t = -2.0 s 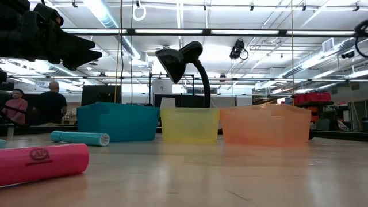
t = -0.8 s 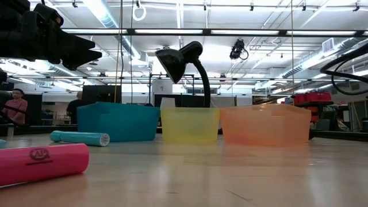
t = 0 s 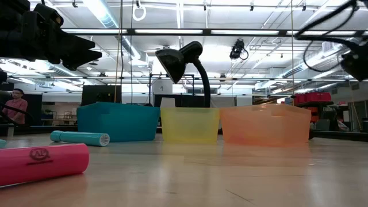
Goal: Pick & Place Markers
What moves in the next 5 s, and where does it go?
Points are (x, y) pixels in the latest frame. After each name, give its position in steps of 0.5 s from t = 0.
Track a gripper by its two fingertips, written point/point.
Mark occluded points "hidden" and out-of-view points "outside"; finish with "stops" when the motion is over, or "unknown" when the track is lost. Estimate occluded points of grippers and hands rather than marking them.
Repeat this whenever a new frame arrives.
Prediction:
blue marker: hidden (367, 87) (354, 87) (341, 91) (315, 79) (264, 79) (208, 82) (187, 94) (183, 106) (183, 118) (177, 129)
robot's right gripper: outside outside outside/(367, 97) (345, 99)/(339, 100) (317, 89)/(313, 88) (267, 81)/(263, 81) (212, 87)/(209, 86) (187, 99)/(185, 98) (181, 105)/(178, 104) (180, 115)/(177, 114) (180, 116)/(171, 113)

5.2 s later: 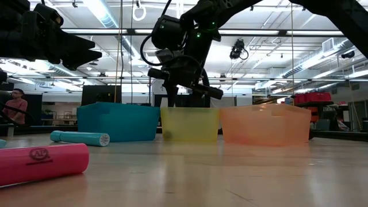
robot's right gripper: (180, 116)/(170, 113) (182, 106)/(173, 102) (190, 90)/(187, 88) (208, 75)/(212, 75) (254, 80)/(260, 81) (295, 89)/(303, 90) (319, 91)/(328, 93) (354, 94)/(367, 95) outside outside outside

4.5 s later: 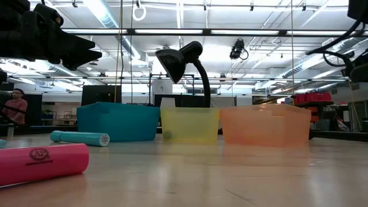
blue marker: hidden hidden hidden hidden hidden hidden (358, 94) (320, 87) (282, 81) (244, 79) (209, 86)
robot's right gripper: outside outside outside outside outside outside outside (360, 88)/(365, 88) (286, 82)/(290, 82) (239, 80)/(242, 80) (205, 87)/(209, 87)

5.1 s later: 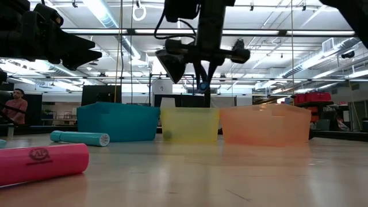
blue marker: (202, 88) (185, 99) (185, 107) (185, 115) (184, 119) (180, 132) (179, 135) stops
robot's right gripper: (200, 88)/(203, 89) (183, 96)/(186, 97) (181, 99)/(184, 99) (184, 112)/(187, 112) (181, 117)/(184, 117) (175, 115)/(185, 118) (180, 113)/(190, 115) (185, 94)/(195, 96) (184, 69)/(195, 74) (202, 65)/(213, 70) (269, 77)/(281, 81)

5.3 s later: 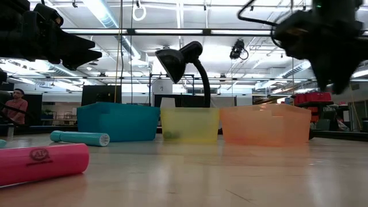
robot's right gripper: (317, 91)/(330, 94) outside outside outside outside outside outside outside outside outside outside

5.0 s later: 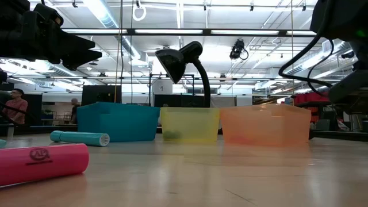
green marker: hidden hidden (363, 85) (272, 32) (215, 8) hidden hidden hidden hidden hidden hidden
robot's left gripper: (103, 55)/(96, 46) (103, 55)/(96, 46) (103, 55)/(96, 46) (103, 55)/(96, 46) (103, 54)/(96, 48) (103, 53)/(96, 49) (102, 40)/(93, 25) (114, 0)/outside outside outside outside
robot's right gripper: outside outside (364, 90)/(366, 92) (255, 25)/(256, 28) (203, 6)/(204, 9) outside outside outside outside outside outside

